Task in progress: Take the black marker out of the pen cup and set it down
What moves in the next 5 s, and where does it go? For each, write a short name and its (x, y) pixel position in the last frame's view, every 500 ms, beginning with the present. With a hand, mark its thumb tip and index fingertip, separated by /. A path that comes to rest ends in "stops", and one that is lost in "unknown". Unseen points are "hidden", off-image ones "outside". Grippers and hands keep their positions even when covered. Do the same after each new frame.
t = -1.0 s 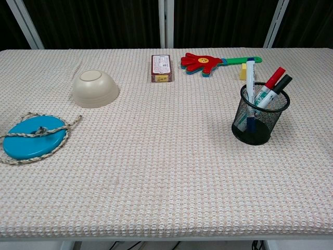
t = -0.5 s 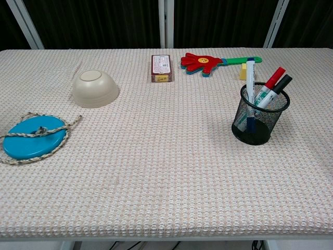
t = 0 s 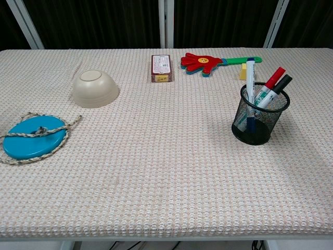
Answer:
black marker: (267, 100) (267, 100) (268, 100) (270, 100) (272, 101) (273, 100) (284, 81) (309, 64) (332, 72) (316, 103) (329, 132)
red marker: (261, 95) (261, 95) (261, 95) (260, 94) (260, 94) (261, 93) (260, 90) (264, 94) (274, 103) stops
blue marker: (251, 95) (251, 95) (251, 95) (250, 95) (249, 95) (251, 95) (251, 100) (253, 102) stops
robot hand: outside (324, 96)/(307, 66) (298, 98)/(286, 76) (293, 94)/(285, 80) (290, 92)/(285, 83) (290, 91)/(287, 83) (305, 67)/(301, 58) outside outside (331, 102)/(324, 91) outside

